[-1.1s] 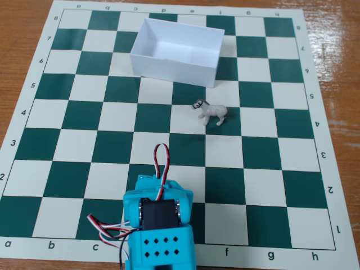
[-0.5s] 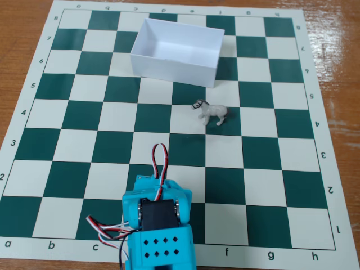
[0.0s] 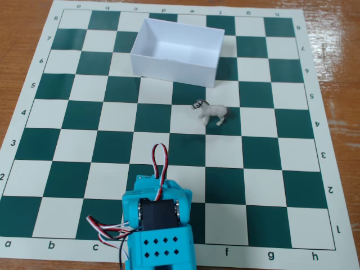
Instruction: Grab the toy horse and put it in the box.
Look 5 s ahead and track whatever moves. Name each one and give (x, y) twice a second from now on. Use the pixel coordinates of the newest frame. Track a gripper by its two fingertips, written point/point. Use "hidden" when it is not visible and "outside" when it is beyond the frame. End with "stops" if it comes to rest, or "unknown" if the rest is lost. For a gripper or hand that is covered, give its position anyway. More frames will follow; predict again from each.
gripper: outside outside (166, 265)/(174, 246) (169, 241)/(183, 224) (175, 225)/(193, 209) (186, 203)/(205, 190) (190, 189)/(208, 178) (189, 187)/(204, 176) (189, 185)/(191, 184) (194, 151)/(195, 149) (187, 106)/(188, 105)

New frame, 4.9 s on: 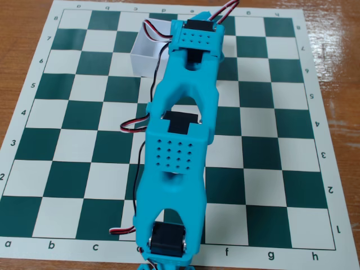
gripper: (190, 113)/(191, 112) (185, 85)/(192, 71) (181, 125)/(188, 111) (175, 214)/(182, 200) (168, 259)/(176, 245) outside outside outside stops

